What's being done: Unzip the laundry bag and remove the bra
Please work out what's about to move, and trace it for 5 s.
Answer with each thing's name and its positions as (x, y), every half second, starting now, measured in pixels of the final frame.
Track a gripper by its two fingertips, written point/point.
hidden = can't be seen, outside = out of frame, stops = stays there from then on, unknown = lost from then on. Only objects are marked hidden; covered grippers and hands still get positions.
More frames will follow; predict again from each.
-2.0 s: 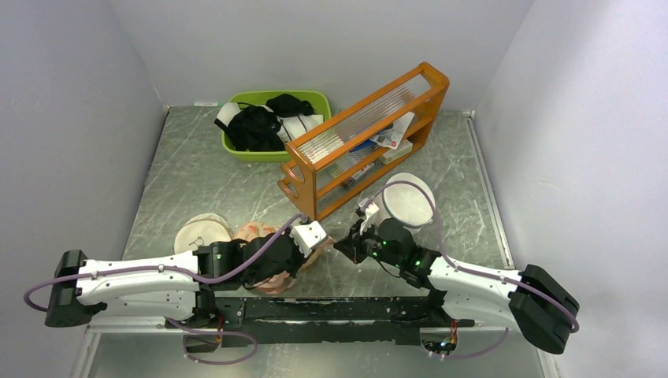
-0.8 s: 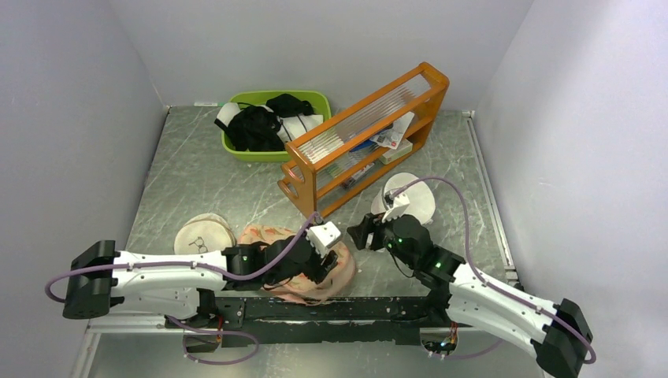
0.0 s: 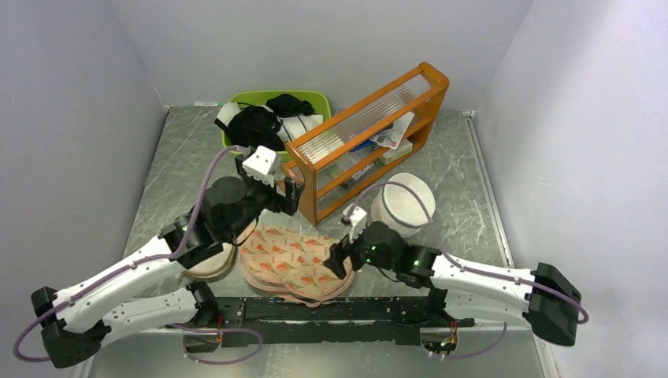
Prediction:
robot's left gripper: (273, 168)/(303, 183) (220, 167)/(253, 170) (214, 168)/(247, 171) (220, 169)/(253, 173) (222, 169)/(255, 174) (224, 169)/(257, 174) (225, 169)/(257, 175) (225, 170)/(258, 175) (253, 215)/(274, 214) (273, 216)/(289, 213) (268, 215)/(284, 209)
robot's right gripper: (324, 263)/(342, 243) (299, 302)/(310, 271) (313, 291)/(317, 279) (312, 282)/(315, 274) (314, 270)/(315, 269) (319, 238)/(320, 238) (326, 228)/(327, 227) (329, 219)/(338, 214) (328, 216)/(344, 210) stops

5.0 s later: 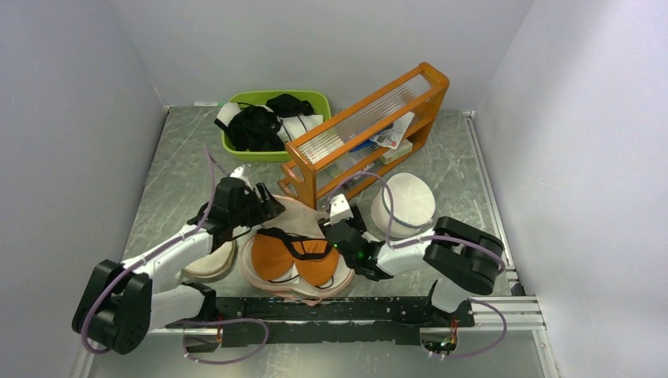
orange bra with black straps: (294, 258) (294, 258) (294, 258) (294, 258) (294, 258) (295, 257) (293, 247) (268, 204) (238, 147) (259, 110) (274, 103)
robot's left gripper: (268, 214)/(284, 208) (268, 212)/(287, 209) (274, 216)/(292, 213) (271, 238)/(292, 236) (249, 249)/(273, 241) (256, 252)/(267, 248) (262, 234)/(262, 234) (250, 198)/(250, 198) (218, 142)/(218, 142) (233, 98)/(233, 98) (257, 71)/(257, 71)
robot's right gripper: (330, 221)/(348, 213) (325, 223)/(352, 212) (325, 228)/(352, 216) (332, 225)/(361, 213) (338, 229)/(367, 215) (343, 231)/(370, 216) stops

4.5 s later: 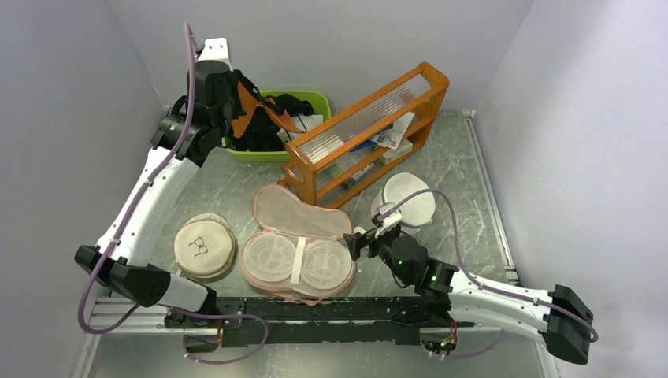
pink floral laundry bag: (297, 246) (297, 246) (297, 246) (297, 246) (297, 246) (297, 246) (297, 246) (295, 248) (297, 261) stops
orange bra with black straps: (260, 108) (275, 102) (280, 102) (273, 111) (265, 120) (261, 126) stops
robot's left gripper: (234, 97)/(234, 97) (261, 73)/(261, 73) (253, 91)/(253, 91) (248, 131)/(249, 131) (226, 116)/(248, 111) (219, 82)/(246, 81) (219, 91)/(245, 88) (212, 90)/(234, 86) (214, 89)/(235, 85) (217, 89)/(237, 85) (223, 89)/(245, 86)
robot's right gripper: (344, 233)/(371, 218) (344, 234)/(371, 218) (343, 235)/(370, 220) (343, 235)/(370, 220) (343, 235)/(369, 220) (330, 229)/(357, 213) (317, 222)/(335, 207) (313, 224)/(314, 224) (313, 258)/(313, 257) (313, 278)/(314, 277) (307, 267)/(321, 249)

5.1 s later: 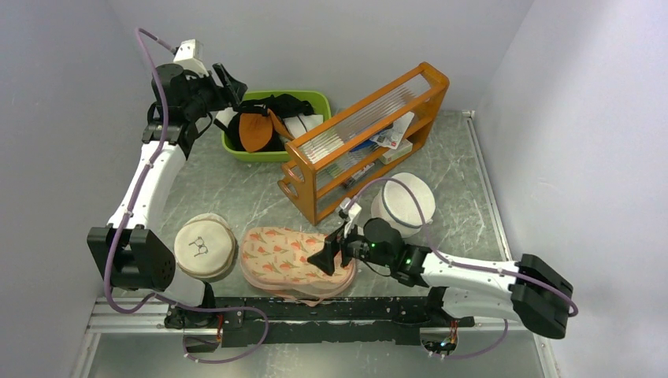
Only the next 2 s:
robot's left gripper: (226, 89)/(247, 87) (236, 90)/(258, 90) (238, 79)/(262, 89) (208, 102)/(242, 123) (198, 98)/(233, 116)
robot's right gripper: (308, 258)/(324, 239) (350, 193)/(380, 183) (408, 143)/(441, 145) (436, 145)/(474, 145) (437, 144)/(474, 145)

